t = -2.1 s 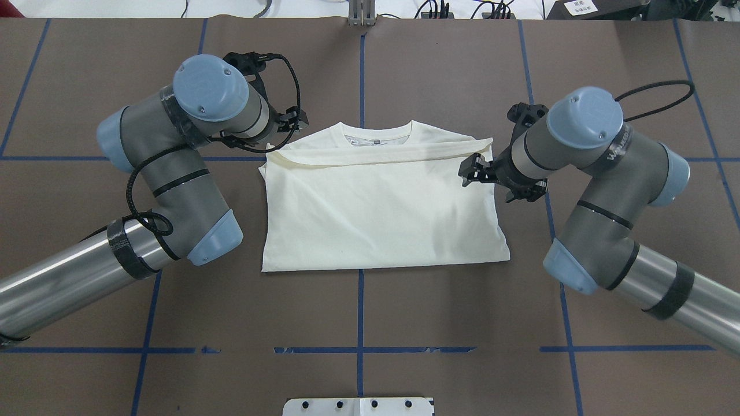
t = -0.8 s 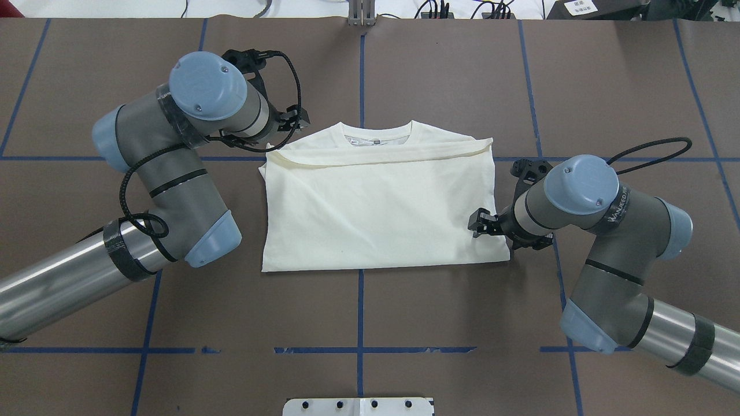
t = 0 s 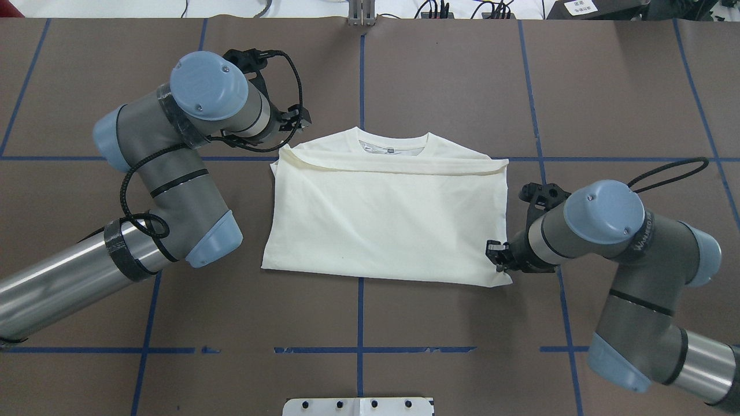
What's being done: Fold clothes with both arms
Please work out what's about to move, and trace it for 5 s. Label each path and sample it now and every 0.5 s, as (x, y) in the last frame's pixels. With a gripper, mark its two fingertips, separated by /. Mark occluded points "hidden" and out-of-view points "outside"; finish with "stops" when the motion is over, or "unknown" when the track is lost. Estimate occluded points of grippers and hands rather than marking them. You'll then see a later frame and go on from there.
cream T-shirt: (388, 211) (440, 273) (449, 289) (449, 289) (449, 289) (449, 289) (449, 289) (436, 280) (410, 262) (385, 245) (372, 228)
robot's left gripper: (257, 140)/(299, 129) (260, 140)/(302, 128) (267, 157)/(309, 146) (283, 238)/(323, 223) (295, 295)/(326, 279) (297, 300)/(323, 287) (298, 294)/(319, 283) (305, 287)/(309, 285) (289, 246)/(290, 246) (277, 171)/(278, 170) (295, 124)/(296, 124)
robot's right gripper: (499, 266)/(500, 266) (531, 366)/(533, 366) (517, 395)/(541, 400) (481, 304)/(526, 323) (476, 257)/(518, 280) (477, 251)/(519, 274) (477, 250)/(520, 274) (478, 251)/(520, 274) (479, 250)/(521, 273) (481, 246)/(524, 269) (484, 244)/(526, 268)

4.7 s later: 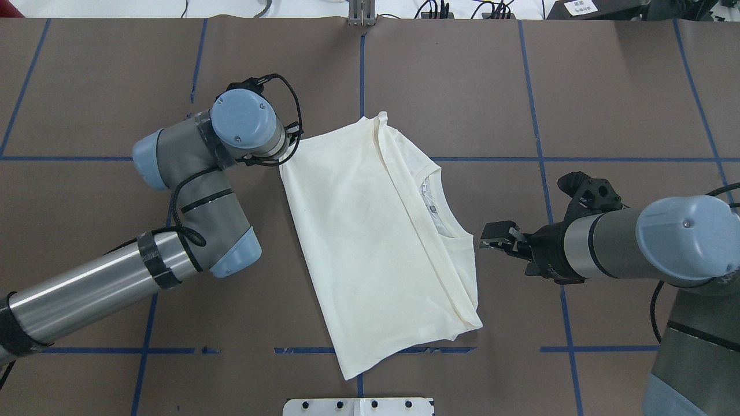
cream T-shirt: (377, 239) (369, 223) (364, 211) stops
robot's left gripper: (280, 152)/(281, 152) (305, 114)/(306, 114) (306, 102)/(307, 102) (296, 98)/(312, 92) (273, 110)/(312, 99) (237, 133)/(283, 127) (225, 144)/(271, 139) stops
robot's right gripper: (482, 245)/(524, 268) (484, 244)/(526, 268) (483, 245)/(525, 269) (482, 248)/(525, 270) (455, 246)/(501, 263) (422, 277)/(469, 284) (407, 303)/(453, 300) (410, 308)/(456, 301) (411, 311)/(456, 302) stops

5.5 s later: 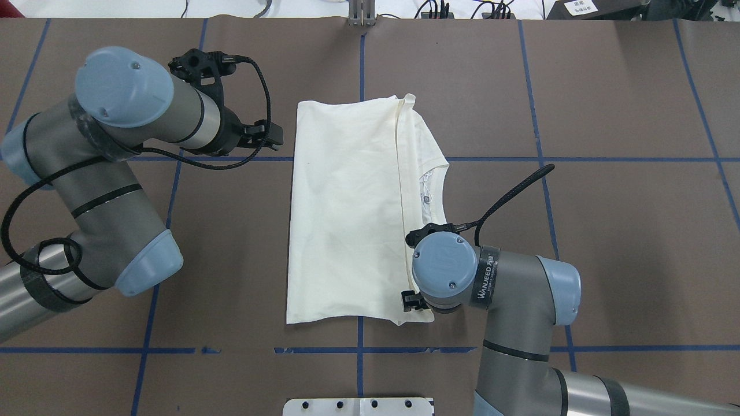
robot's left gripper: (231, 150)/(277, 145) (235, 153)/(281, 148) (235, 153)/(281, 149) (247, 173)/(292, 166) (279, 256)/(320, 237) (280, 302)/(318, 281) (281, 314)/(315, 296) (285, 316)/(311, 302) (297, 315)/(300, 313) (301, 323)/(303, 322) (305, 323)/(307, 322)
robot's right gripper: (426, 303)/(469, 295) (454, 297)/(498, 290) (451, 277)/(497, 271) (427, 243)/(474, 237) (431, 225)/(481, 225) (437, 225)/(486, 227) (434, 225)/(483, 229) (434, 225)/(483, 230) (436, 225)/(484, 230) (432, 235)/(480, 245) (414, 277)/(459, 297)

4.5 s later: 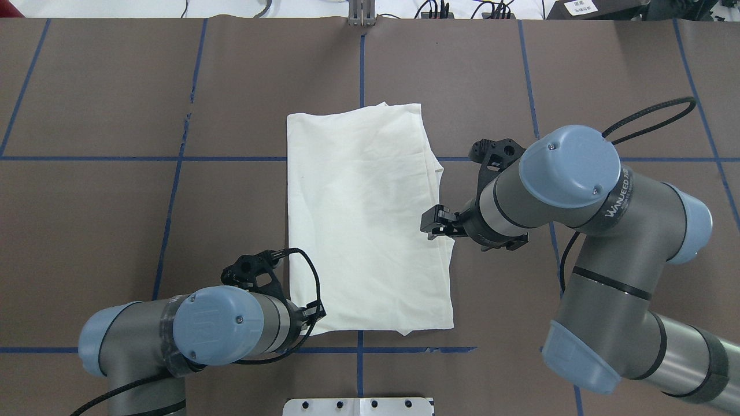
cream T-shirt: (367, 222) (367, 223) (367, 223) (367, 223) (367, 223) (367, 223) (367, 223) (367, 224) (366, 224) (364, 235) (362, 255)
robot's left gripper: (301, 323)/(303, 322) (305, 323)/(307, 322) (305, 322)/(308, 321) (305, 322)/(308, 321) (306, 322)/(308, 321) (307, 322)/(309, 321) (308, 322)/(310, 321) (307, 322)/(310, 321) (309, 322)/(312, 321) (311, 326)/(313, 325) (307, 352)/(309, 352)
robot's right gripper: (431, 236)/(480, 246) (413, 278)/(458, 299) (413, 305)/(454, 329) (411, 306)/(451, 329) (407, 306)/(447, 328) (408, 306)/(448, 328) (410, 307)/(446, 327) (420, 312)/(429, 317) (413, 304)/(415, 305) (406, 315)/(408, 316) (408, 341)/(410, 341)

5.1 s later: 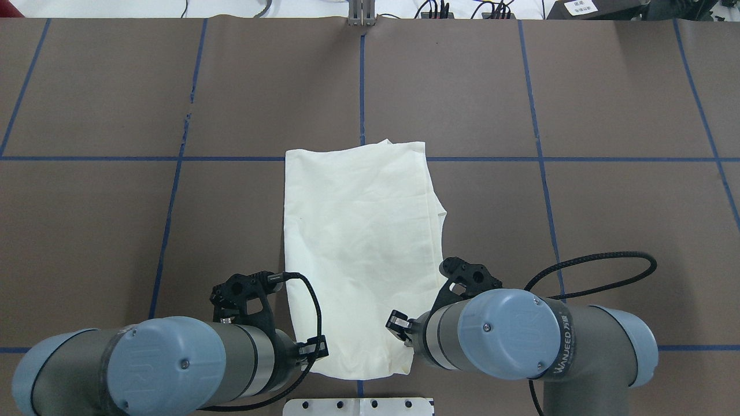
cream T-shirt: (362, 258) (365, 236) (368, 214) (369, 197) (368, 187) (367, 183) stops
robot's left gripper: (306, 355)/(309, 354) (307, 311)/(310, 310) (313, 219)/(315, 218) (300, 170)/(302, 169) (304, 160)/(306, 159) (300, 145)/(304, 143) (280, 129)/(303, 118) (274, 146)/(309, 129) (292, 174)/(325, 157) (296, 178)/(324, 163) (309, 187)/(336, 171)
robot's right gripper: (409, 340)/(411, 341) (416, 286)/(417, 287) (416, 207)/(418, 208) (415, 164)/(416, 165) (402, 137)/(404, 138) (395, 120)/(410, 133) (401, 94)/(435, 118) (440, 78)/(479, 98) (485, 67)/(530, 81) (502, 62)/(547, 75) (502, 61)/(548, 74)

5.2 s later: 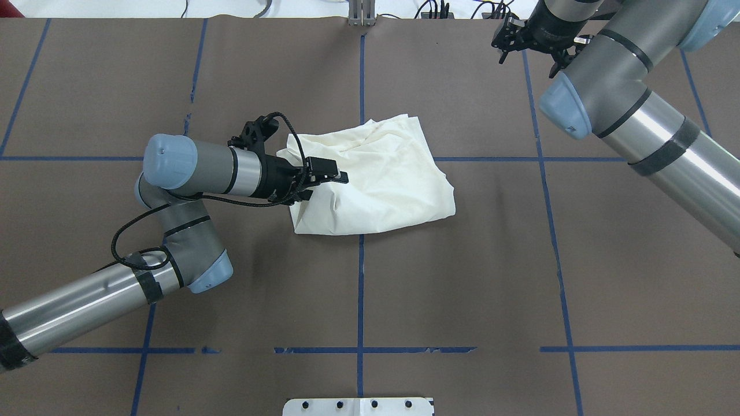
cream T-shirt: (367, 179) (368, 180) (372, 189) (371, 195) stops
robot's left gripper: (319, 195)/(346, 179) (336, 214)/(363, 198) (342, 242)/(371, 225) (335, 262)/(367, 246) (276, 201)/(312, 193) (142, 86)/(187, 96) outside outside outside outside outside
robot's right gripper: (503, 61)/(548, 74) (504, 62)/(550, 75) (509, 65)/(554, 78) (516, 63)/(562, 76) (549, 62)/(597, 70) (635, 69)/(686, 70) outside outside outside outside outside

